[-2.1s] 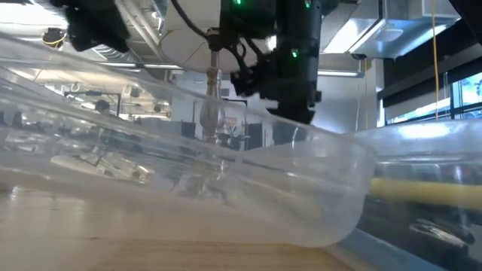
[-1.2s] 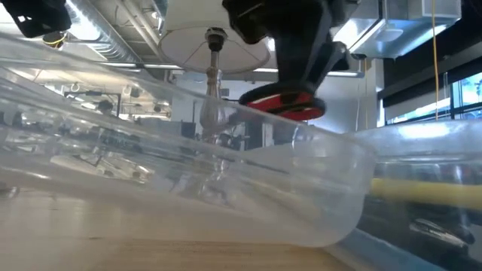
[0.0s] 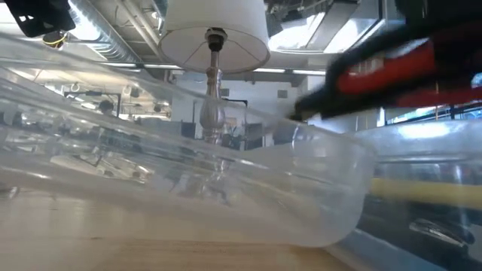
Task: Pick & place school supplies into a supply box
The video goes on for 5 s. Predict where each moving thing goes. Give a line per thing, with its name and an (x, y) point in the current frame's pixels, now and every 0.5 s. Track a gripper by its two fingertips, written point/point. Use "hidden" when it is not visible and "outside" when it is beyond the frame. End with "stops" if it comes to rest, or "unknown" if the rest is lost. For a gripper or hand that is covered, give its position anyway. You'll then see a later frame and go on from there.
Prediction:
red and black scissors: (392, 84) (408, 123) (418, 151) (418, 149) (415, 145) (414, 143) (414, 158) (413, 178) stops
clear plastic supply box with lid: (271, 166) (266, 165) (260, 165) (260, 165) (255, 164) stops
robot's right gripper: (472, 34)/(468, 56) (480, 96)/(476, 107) (455, 123)/(453, 131) (449, 122)/(448, 132) (426, 124)/(429, 133) (422, 122)/(426, 133) (419, 119)/(427, 135) (397, 33)/(396, 70) outside/(357, 34) outside outside

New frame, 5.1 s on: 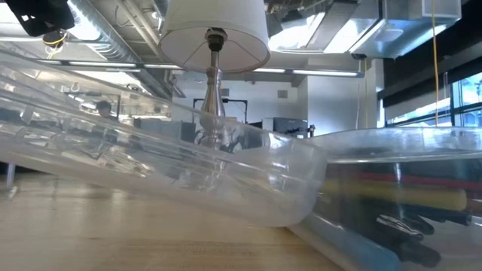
robot's left gripper: (71, 27)/(64, 11) (72, 23)/(65, 6) (74, 27)/(64, 1) (75, 28)/outside (76, 29)/outside (94, 17)/outside outside (165, 24)/(174, 5) (176, 38)/(186, 23) (181, 49)/(192, 36) (182, 50)/(192, 38)
robot's right gripper: outside outside outside outside outside outside (334, 34)/(328, 48) (322, 73)/(320, 81) (309, 95)/(308, 99) (294, 123)/(291, 120) (284, 128)/(281, 126)

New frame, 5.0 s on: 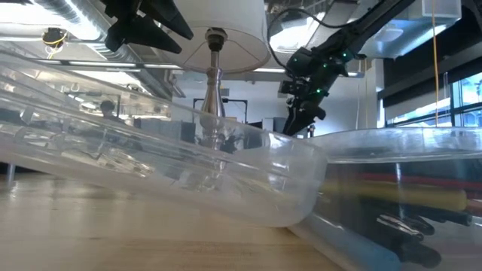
robot's right gripper: (284, 128)/(281, 126) (277, 123)/(271, 120) (274, 127)/(268, 124) (267, 145)/(266, 144) (253, 137)/(255, 138) (255, 152)/(260, 152) (256, 156)/(261, 156) (256, 163)/(261, 162) (248, 163)/(253, 163) (258, 168)/(263, 168) (326, 153)/(334, 153)

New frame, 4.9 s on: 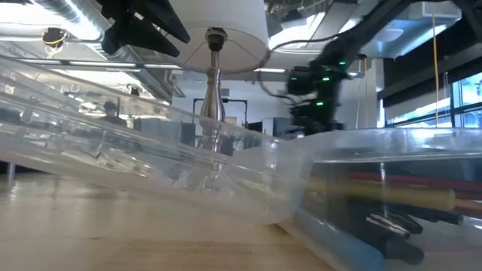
robot's right gripper: (310, 150)/(318, 149) (349, 168)/(360, 167) (376, 161)/(388, 157) (419, 175)/(433, 169) (412, 177)/(428, 175) (408, 177)/(418, 175) (404, 177)/(405, 177) (388, 178)/(389, 178) (370, 177)/(369, 177) (351, 173)/(349, 173) (354, 180)/(353, 180)

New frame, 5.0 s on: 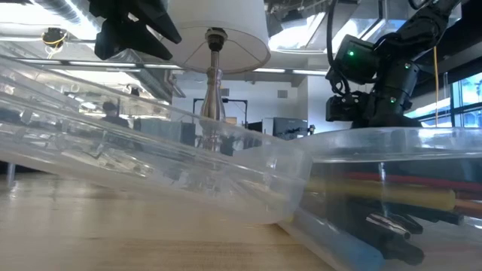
robot's left gripper: (172, 58)/(179, 43) (172, 58)/(179, 43) (172, 58)/(179, 43) (172, 57)/(180, 43) (172, 57)/(180, 43) (172, 57)/(180, 43) (172, 57)/(180, 43) (172, 57)/(180, 43) (172, 57)/(180, 43) (185, 84)/(193, 75) (237, 121)/(242, 119)
robot's right gripper: (354, 180)/(353, 180) (350, 178)/(345, 178) (350, 189)/(345, 187) (361, 190)/(355, 187) (360, 190)/(357, 189) (356, 185)/(354, 185) (351, 180)/(350, 180) (347, 175)/(347, 175) (353, 180)/(352, 180) (360, 185)/(358, 186) (358, 183)/(357, 184)

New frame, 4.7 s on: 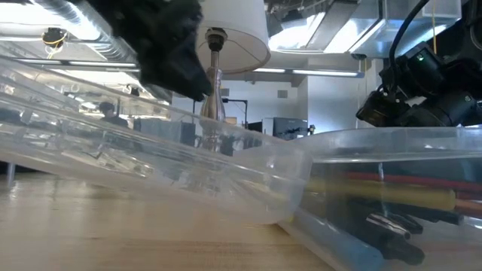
orange pencil: hidden hidden hidden hidden hidden hidden (346, 145) (354, 113) (364, 64) (367, 72) (366, 115)
robot's left gripper: (206, 100)/(213, 94) (255, 132)/(258, 131) (269, 163)/(270, 162) (268, 185)/(267, 187) (264, 191)/(264, 191) (268, 186)/(268, 186) (272, 164)/(272, 164) (271, 106)/(271, 106) (253, 84)/(252, 84) (242, 74)/(241, 74) (256, 118)/(255, 118)
robot's right gripper: (358, 183)/(356, 183) (358, 183)/(357, 184) (358, 184)/(357, 184) (358, 184)/(357, 184) (352, 174)/(351, 175) (327, 105)/(325, 108) (323, 35)/(321, 39) (337, 8)/(335, 12) (337, 32)/(335, 36) (337, 39)/(335, 43) (342, 34)/(339, 39)

